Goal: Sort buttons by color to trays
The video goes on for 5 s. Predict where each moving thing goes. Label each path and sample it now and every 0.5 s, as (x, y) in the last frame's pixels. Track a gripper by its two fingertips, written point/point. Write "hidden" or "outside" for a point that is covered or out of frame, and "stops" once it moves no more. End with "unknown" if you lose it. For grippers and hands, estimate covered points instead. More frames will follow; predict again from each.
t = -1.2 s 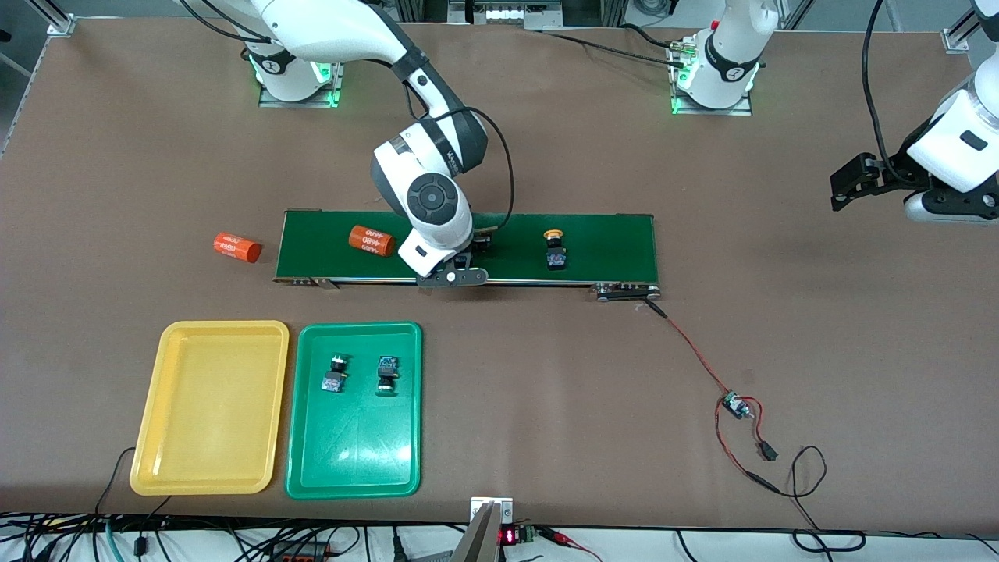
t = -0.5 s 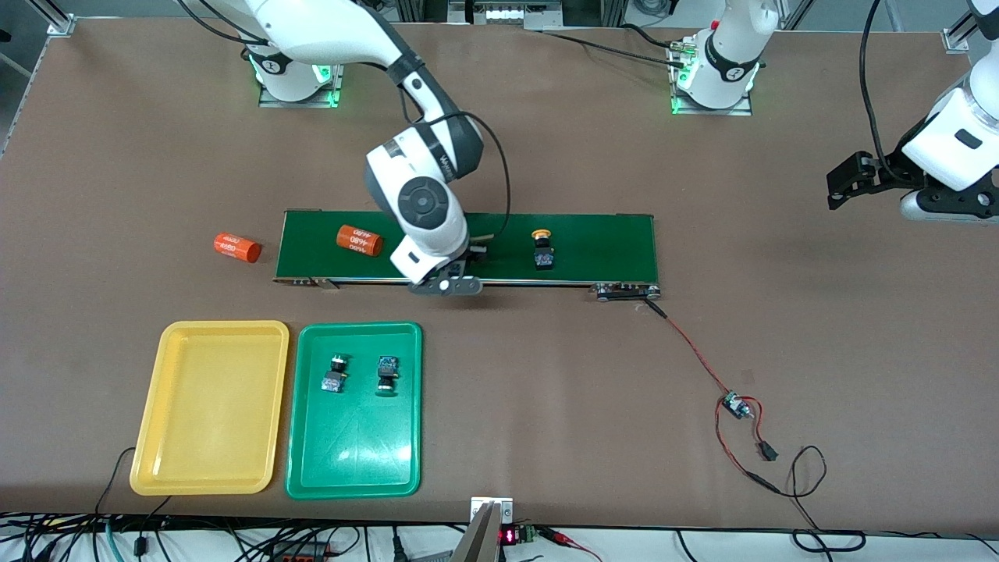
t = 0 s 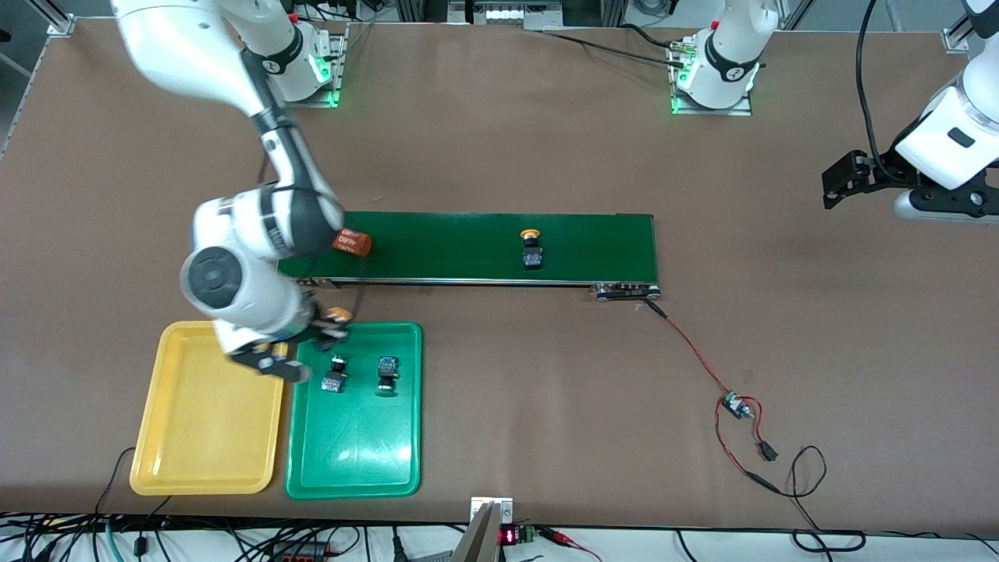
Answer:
yellow-capped push button: (332, 323) (253, 344) (254, 365) (251, 373) stops
yellow-capped push button: (531, 248) (522, 248) (512, 248) (503, 248) (494, 248) (485, 248) (475, 248) hidden hidden (470, 258) (389, 295)
orange cylinder: (350, 240) (338, 240) (329, 239) (320, 239) (313, 240) (302, 239) (292, 239) (282, 240) (266, 249) (266, 247) hidden
robot's right gripper: (324, 330)/(343, 336) (239, 345)/(259, 350) (246, 369)/(265, 371) (232, 376)/(267, 377) (265, 341)/(314, 341) (377, 281)/(424, 281) (422, 256)/(468, 254) (439, 251)/(482, 248) (448, 257)/(475, 255) (452, 260)/(470, 261) (379, 307)/(400, 311)

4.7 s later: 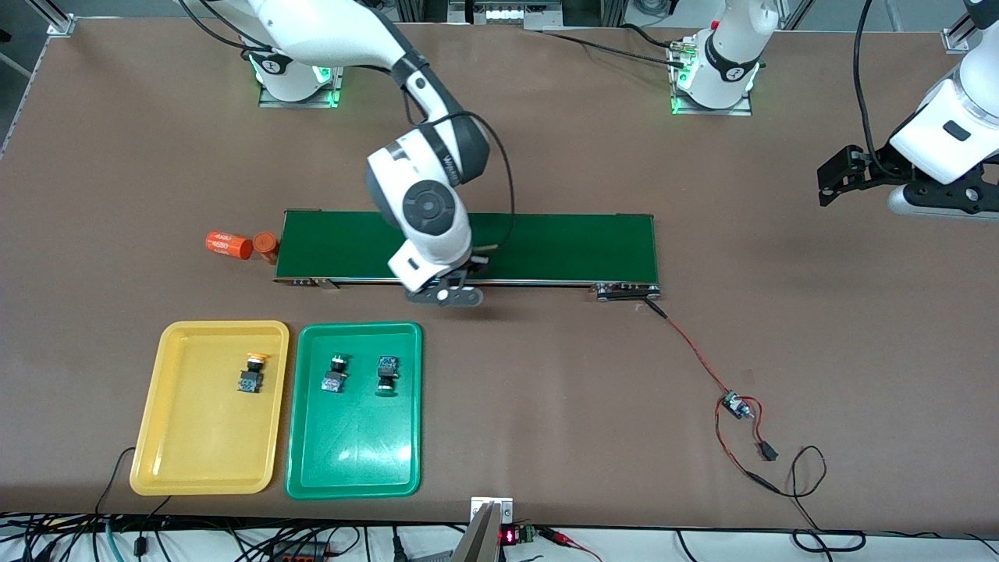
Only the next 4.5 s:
yellow-capped push button: (470, 258) (349, 313) (251, 338) (183, 356) (195, 360) (201, 364) stops
robot's right gripper: (445, 271)/(464, 272) (330, 325)/(351, 331) (209, 350)/(230, 353) (166, 366)/(186, 367) (189, 364)/(208, 365) (179, 372)/(210, 373) (130, 372)/(181, 374) (70, 338)/(129, 340) (14, 256)/(76, 262) (13, 224)/(76, 230)

